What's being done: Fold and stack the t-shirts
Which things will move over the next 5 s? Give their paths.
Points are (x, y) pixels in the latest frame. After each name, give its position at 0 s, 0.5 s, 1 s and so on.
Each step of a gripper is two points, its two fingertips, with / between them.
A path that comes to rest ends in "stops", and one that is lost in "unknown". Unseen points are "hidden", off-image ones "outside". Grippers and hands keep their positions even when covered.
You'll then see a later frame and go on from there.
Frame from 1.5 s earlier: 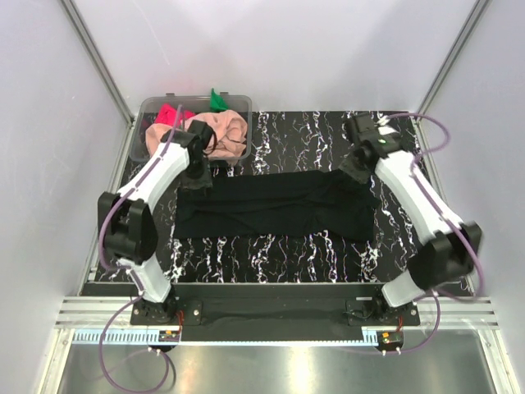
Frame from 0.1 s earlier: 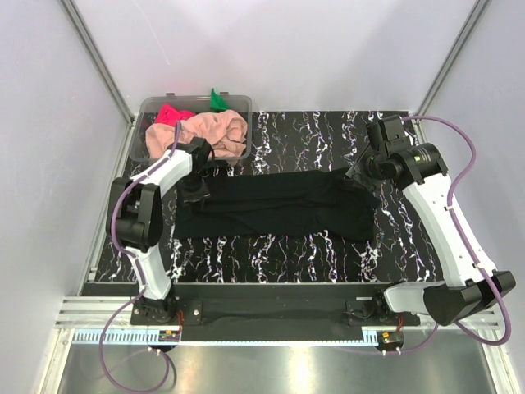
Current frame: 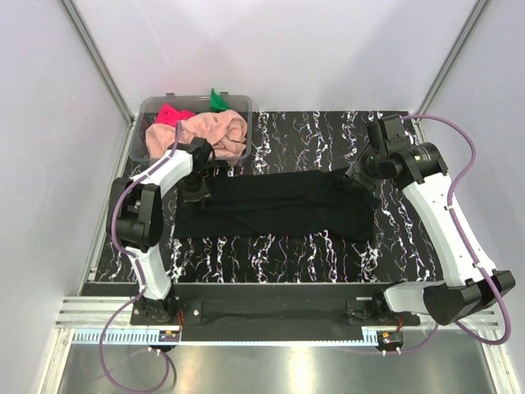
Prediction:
robot's left gripper: (190, 211)/(200, 207) (187, 210)/(198, 207) (188, 218)/(199, 215) (187, 210)/(198, 207) (186, 198)/(196, 195) (175, 188)/(185, 185) (194, 209)/(205, 207) (207, 211)/(219, 210) (211, 213)/(223, 213) (211, 216)/(222, 216) (210, 218)/(221, 218)
robot's right gripper: (347, 176)/(355, 181) (342, 176)/(349, 182) (339, 176)/(346, 181) (335, 175)/(342, 181) (332, 175)/(339, 181) (330, 181)/(337, 186) (328, 203)/(334, 207) (328, 207)/(335, 211) (335, 200)/(342, 204) (322, 205)/(331, 211) (320, 199)/(328, 206)

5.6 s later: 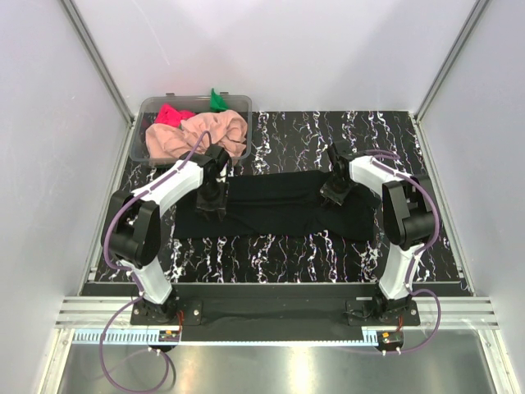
robot's right gripper: (325, 205)/(325, 205) (327, 201)/(330, 207) (326, 203)/(328, 212) (321, 194)/(323, 203) (322, 197)/(323, 206) (322, 202)/(323, 212) (319, 198)/(320, 207) (318, 188)/(319, 197) (316, 190)/(318, 199) (315, 197)/(316, 198) (314, 186)/(314, 186)

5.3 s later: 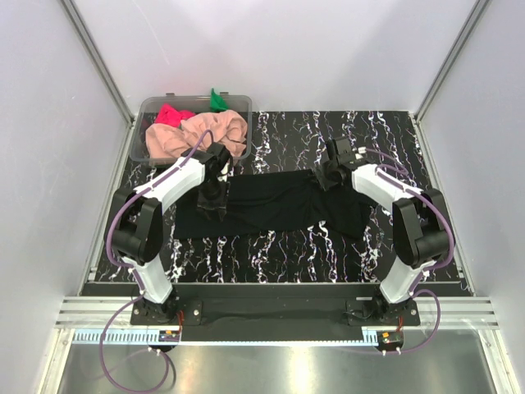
robot's right gripper: (312, 175)/(314, 179) (314, 180)/(318, 186) (325, 199)/(330, 206) (323, 198)/(328, 205) (318, 188)/(323, 196) (315, 190)/(319, 197) (319, 184)/(319, 184) (320, 170)/(320, 170) (318, 172)/(324, 178) (327, 192)/(334, 199) (332, 215)/(339, 221)

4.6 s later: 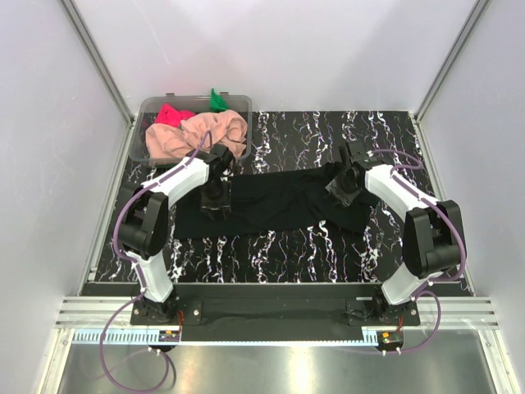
robot's left gripper: (213, 218)/(225, 217) (205, 224)/(216, 224) (196, 229)/(203, 228) (194, 228)/(201, 228) (186, 229)/(195, 228) (200, 203)/(214, 200) (185, 220)/(199, 213) (179, 231)/(194, 223) (182, 230)/(197, 224) (186, 221)/(201, 216) (183, 222)/(197, 218)
robot's right gripper: (328, 197)/(335, 203) (334, 220)/(341, 225) (343, 229)/(347, 232) (353, 232)/(356, 235) (361, 222)/(365, 226) (326, 200)/(331, 205) (334, 212)/(339, 217) (331, 195)/(338, 199) (332, 204)/(338, 207) (338, 202)/(344, 205) (337, 204)/(343, 206)

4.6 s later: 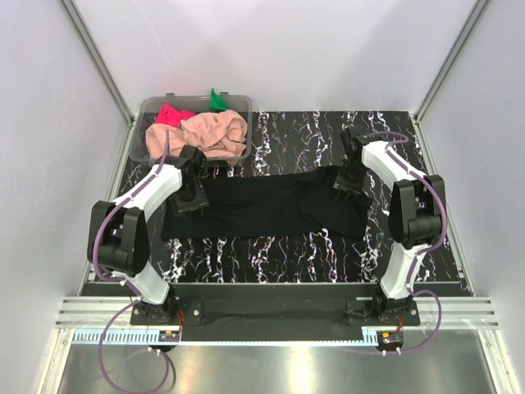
robot's left gripper: (186, 218)/(200, 213) (181, 223)/(196, 218) (179, 225)/(190, 221) (188, 226)/(188, 226) (184, 241)/(184, 241) (182, 249)/(182, 249) (187, 242)/(187, 242) (196, 235)/(196, 235) (191, 225)/(191, 225) (198, 234)/(198, 234) (200, 239)/(200, 239)
robot's right gripper: (338, 198)/(344, 201) (338, 205)/(344, 207) (340, 206)/(343, 207) (342, 207)/(342, 207) (342, 208)/(342, 208) (344, 203)/(344, 203) (341, 186)/(341, 186) (340, 179)/(340, 179) (340, 177)/(340, 177) (340, 174)/(340, 174) (337, 180)/(337, 180)

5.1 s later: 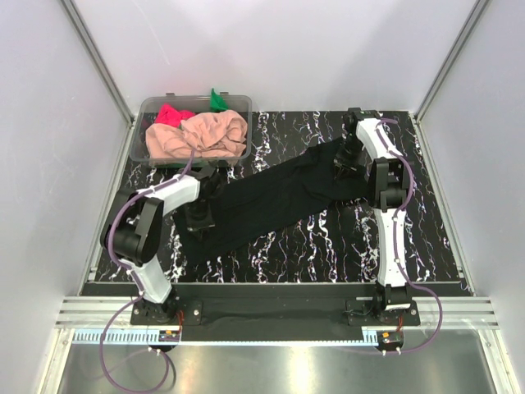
robot's left gripper: (200, 239)/(200, 239) (211, 247)/(211, 247) (232, 260)/(232, 260) (236, 262)/(236, 262) (247, 264)/(247, 264) (263, 262)/(263, 262) (257, 253)/(268, 255) (223, 227)/(239, 228) (219, 236)/(235, 237) stops
robot's right gripper: (338, 180)/(338, 180) (338, 178)/(338, 178) (337, 177)/(337, 177) (332, 167)/(332, 167) (326, 160)/(326, 160) (314, 159)/(314, 159) (316, 155)/(322, 158) (307, 181)/(315, 184) (295, 222)/(302, 226) (283, 220)/(289, 223) (276, 223)/(282, 226)

